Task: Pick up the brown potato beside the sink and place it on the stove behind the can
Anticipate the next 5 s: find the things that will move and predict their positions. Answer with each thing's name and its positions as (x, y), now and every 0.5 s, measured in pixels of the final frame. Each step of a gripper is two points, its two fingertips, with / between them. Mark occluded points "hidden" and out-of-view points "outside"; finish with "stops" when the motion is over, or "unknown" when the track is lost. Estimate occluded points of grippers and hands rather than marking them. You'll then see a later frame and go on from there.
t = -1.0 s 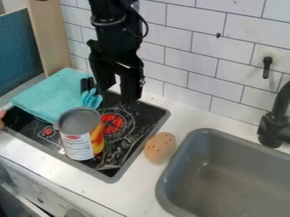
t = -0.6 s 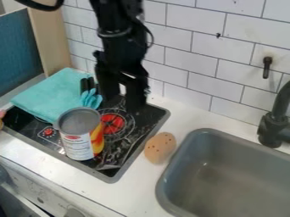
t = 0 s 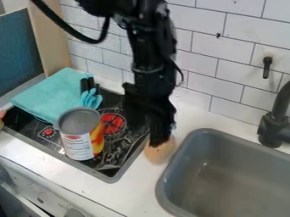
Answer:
brown potato: (160, 148) (160, 148) (160, 148) (160, 145) (162, 136) (155, 117) (142, 95) (130, 97) (120, 99) (117, 103) (116, 104)
black robot gripper: (136, 128)/(158, 145) (137, 129)/(159, 148) (140, 134)/(160, 152) (144, 139)/(163, 156) (148, 138)/(164, 151) (141, 120)/(156, 131) (129, 100)/(144, 109) (117, 101)/(133, 110) (107, 103)/(122, 111) (103, 106)/(121, 115) (101, 101)/(122, 108)

